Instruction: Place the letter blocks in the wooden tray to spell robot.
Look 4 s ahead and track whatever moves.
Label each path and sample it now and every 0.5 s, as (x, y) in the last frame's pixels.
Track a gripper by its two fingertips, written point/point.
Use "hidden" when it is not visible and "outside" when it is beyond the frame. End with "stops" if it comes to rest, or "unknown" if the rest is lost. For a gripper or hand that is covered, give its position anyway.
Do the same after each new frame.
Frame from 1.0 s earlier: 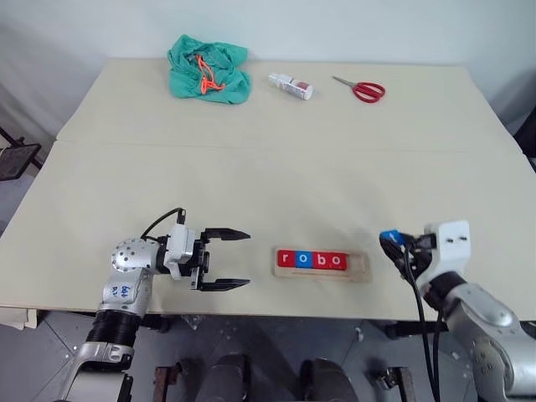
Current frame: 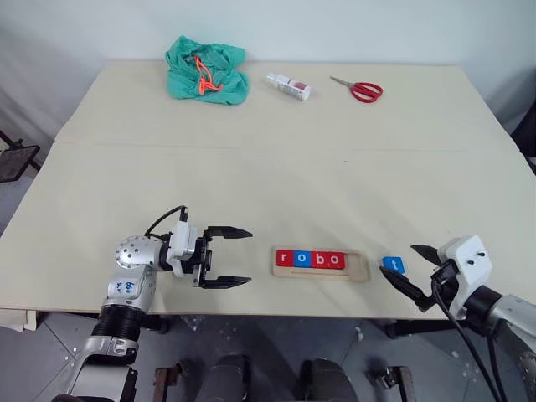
blue letter t block: (394, 265) (394, 265) (396, 266) (373, 247) (360, 256) (358, 261) stops
right gripper: (410, 245)/(379, 267) (398, 240)/(390, 277) (394, 255)/(394, 281) (374, 239)/(370, 257) (361, 247)/(358, 266) (361, 238)/(359, 275) (344, 241)/(343, 250) (349, 251)/(350, 256) (353, 248)/(353, 252)

